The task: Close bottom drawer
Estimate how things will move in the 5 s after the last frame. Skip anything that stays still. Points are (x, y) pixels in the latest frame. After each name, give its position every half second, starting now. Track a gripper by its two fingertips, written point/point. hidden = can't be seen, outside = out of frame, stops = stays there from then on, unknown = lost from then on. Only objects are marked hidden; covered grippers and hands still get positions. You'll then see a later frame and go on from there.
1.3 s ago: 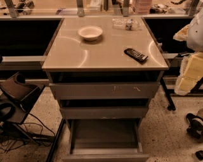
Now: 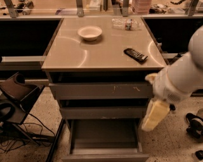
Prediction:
robot gripper with yellow fingers: (146, 129)/(146, 78) (141, 138)/(143, 89) (136, 146)/(139, 100) (129, 153)/(133, 111) (119, 157)/(125, 124) (121, 161)/(128, 135) (126, 161)/(132, 150) outside outside outside outside

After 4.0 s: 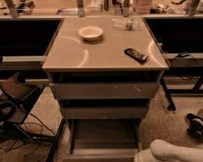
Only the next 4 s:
grey drawer: (105, 140) (105, 140) (105, 140) (105, 137) (104, 130) (104, 123) (104, 120) (104, 119) (104, 117)
robot gripper with yellow fingers: outside outside outside outside outside (117, 155)/(128, 137) (117, 152)/(128, 134) (117, 144)/(129, 130) (120, 137)/(130, 127)

